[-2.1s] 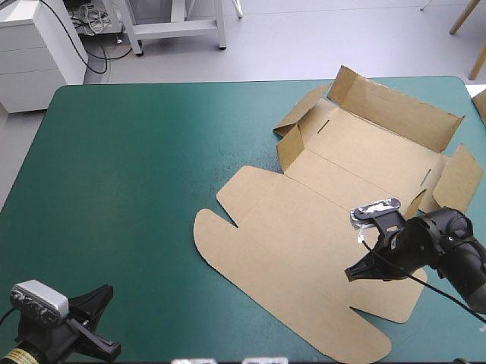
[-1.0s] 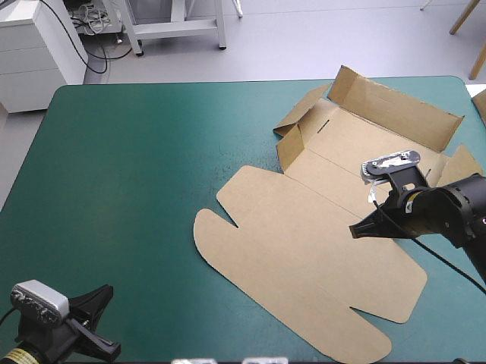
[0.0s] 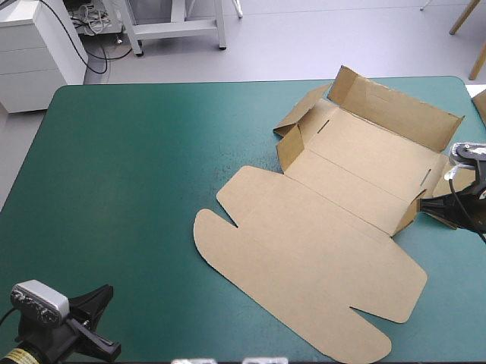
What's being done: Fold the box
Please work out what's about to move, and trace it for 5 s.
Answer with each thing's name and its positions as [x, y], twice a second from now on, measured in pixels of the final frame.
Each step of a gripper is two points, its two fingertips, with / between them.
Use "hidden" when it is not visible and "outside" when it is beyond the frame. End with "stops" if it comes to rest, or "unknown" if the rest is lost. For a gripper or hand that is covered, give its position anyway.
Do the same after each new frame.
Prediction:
brown cardboard box: [340, 212] [340, 212] [340, 212] [340, 212] [341, 212] [342, 214] [349, 214] [339, 216] [305, 223] [268, 239] [249, 256]
right gripper: [433, 213]/[470, 220] [418, 210]/[452, 223] [405, 209]/[432, 218] [400, 211]/[423, 220] [402, 212]/[419, 218] [409, 217]/[413, 218] [414, 205]/[418, 206] [398, 189]/[403, 189] [349, 172]/[353, 170] [300, 176]/[303, 173] [266, 186]/[266, 181]

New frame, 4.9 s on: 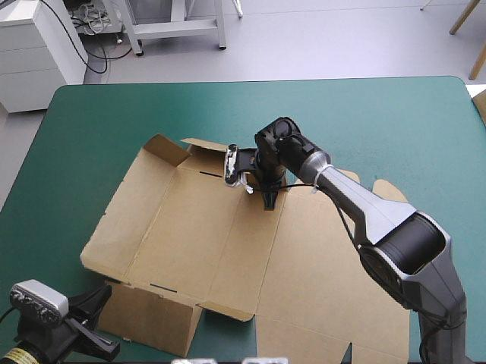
left gripper: [107, 284]/[112, 287] [106, 284]/[111, 287] [106, 284]/[111, 287] [106, 284]/[111, 287] [106, 284]/[111, 287] [102, 283]/[115, 289] [98, 281]/[121, 292] [95, 276]/[127, 291] [101, 254]/[135, 270] [108, 233]/[144, 250] [108, 222]/[143, 235]
right gripper: [267, 186]/[268, 181] [257, 187]/[256, 183] [282, 195]/[289, 185] [316, 204]/[331, 188] [349, 213]/[373, 191] [366, 239]/[385, 222] [379, 270]/[391, 260] [390, 295]/[395, 291] [388, 291]/[393, 287] [386, 287]/[391, 283] [386, 286]/[390, 282]

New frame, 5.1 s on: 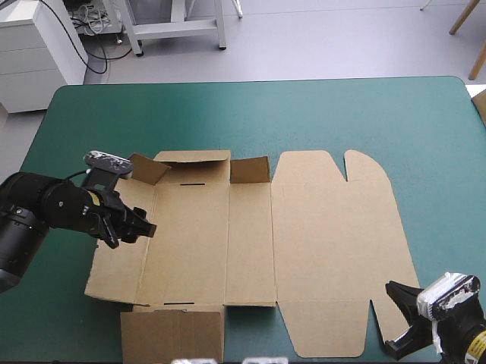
brown cardboard box: [253, 249] [253, 249] [253, 249] [253, 249] [257, 249] [251, 245] [252, 248] [256, 254] [258, 257] [259, 263] [260, 269]
left gripper: [107, 221]/[141, 231] [99, 240]/[132, 244] [91, 259]/[122, 256] [98, 268]/[136, 262] [119, 269]/[135, 266] [120, 230]/[126, 229] [150, 201]/[153, 202] [190, 177]/[191, 181] [214, 168]/[214, 173] [218, 177]/[218, 182] [219, 185]/[219, 190]

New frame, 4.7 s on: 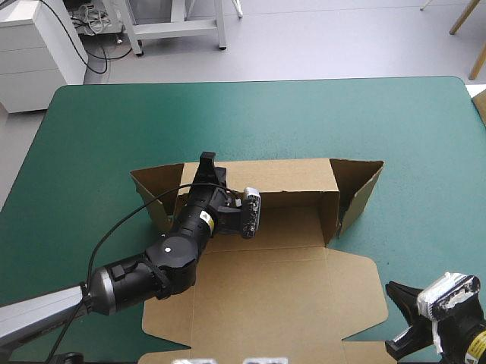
left gripper: [218, 182]/[218, 187] [220, 188]/[220, 193] [220, 188]/[220, 193] [220, 188]/[220, 193] [220, 188]/[220, 193] [221, 188]/[221, 193] [223, 189]/[223, 194] [224, 188]/[224, 194] [225, 188]/[225, 193] [229, 187]/[228, 192] [229, 185]/[228, 191]
right gripper: [386, 286]/[390, 282] [386, 287]/[392, 283] [383, 289]/[405, 277] [380, 259]/[413, 245] [375, 197]/[414, 185] [367, 151]/[407, 143] [358, 140]/[392, 135] [351, 156]/[382, 150] [353, 175]/[385, 169] [359, 184]/[391, 178] [365, 191]/[397, 185]

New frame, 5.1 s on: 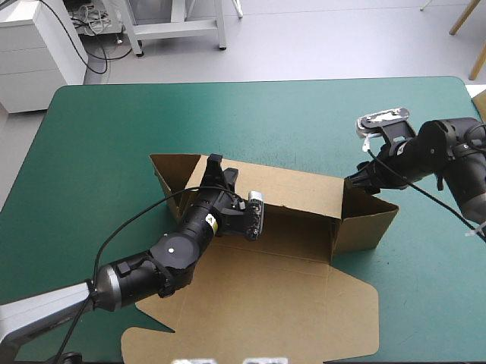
brown cardboard box: [259, 268] [255, 268] [252, 268] [253, 268] [253, 268] [249, 265] [245, 263] stops
left gripper: [229, 185]/[228, 190] [228, 184]/[227, 190] [228, 184]/[227, 190] [231, 185]/[230, 190] [231, 184]/[230, 190] [228, 182]/[228, 187] [226, 179]/[225, 185] stops
right gripper: [366, 193]/[398, 187] [370, 212]/[402, 206] [377, 231]/[411, 225] [382, 245]/[416, 238] [389, 199]/[425, 192] [382, 206]/[416, 200] [373, 215]/[406, 210] [371, 229]/[404, 225] [376, 247]/[409, 242] [379, 228]/[414, 221] [391, 187]/[427, 180]

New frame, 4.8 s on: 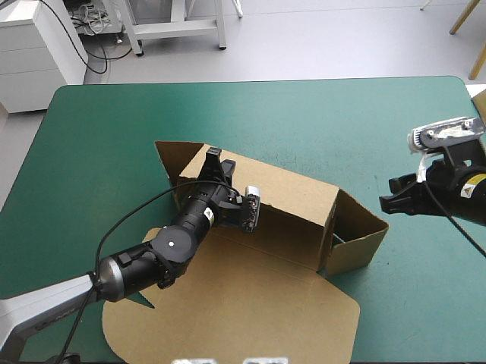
brown cardboard box: [242, 262] [241, 261] [236, 254] [234, 254] [232, 254] [232, 254] [232, 254] [234, 254] [243, 257] [243, 257] [249, 257]
left gripper: [226, 178]/[225, 184] [225, 176]/[224, 182] [220, 169]/[219, 174] [220, 169]/[219, 174] [220, 169]/[219, 174] [220, 168]/[219, 174] [221, 169]/[220, 175] [221, 170]/[220, 175] [220, 169]/[219, 174] [219, 168]/[218, 174] [233, 157]/[225, 218]
right gripper: [395, 193]/[432, 187] [385, 176]/[419, 170] [372, 170]/[404, 166] [364, 198]/[395, 194] [355, 226]/[386, 222] [339, 249]/[368, 240] [316, 239]/[349, 231] [298, 226]/[333, 221] [300, 212]/[336, 208] [311, 208]/[330, 206] [316, 199]/[324, 199]

